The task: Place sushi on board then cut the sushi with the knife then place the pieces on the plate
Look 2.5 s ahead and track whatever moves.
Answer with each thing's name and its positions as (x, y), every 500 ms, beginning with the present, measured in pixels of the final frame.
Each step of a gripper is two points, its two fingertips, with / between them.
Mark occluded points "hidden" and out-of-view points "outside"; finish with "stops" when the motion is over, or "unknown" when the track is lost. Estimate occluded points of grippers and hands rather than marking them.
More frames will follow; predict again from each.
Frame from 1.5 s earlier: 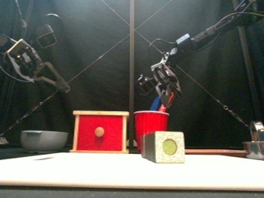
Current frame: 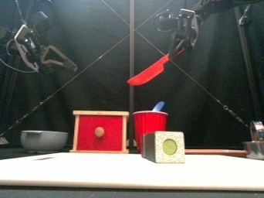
red plastic knife: (153, 70) (153, 72) (153, 73) (153, 74) (152, 80) (149, 82)
left gripper: (77, 68)/(75, 71) (85, 58)/(86, 68) (94, 48)/(96, 66) (106, 55)/(108, 74) (121, 70)/(117, 86) (124, 83)/(121, 95)
right gripper: (170, 58)/(173, 57) (174, 62)/(177, 62) (178, 67)/(180, 67) (180, 69)/(182, 70) (179, 73)/(181, 75) (177, 75)/(179, 77)

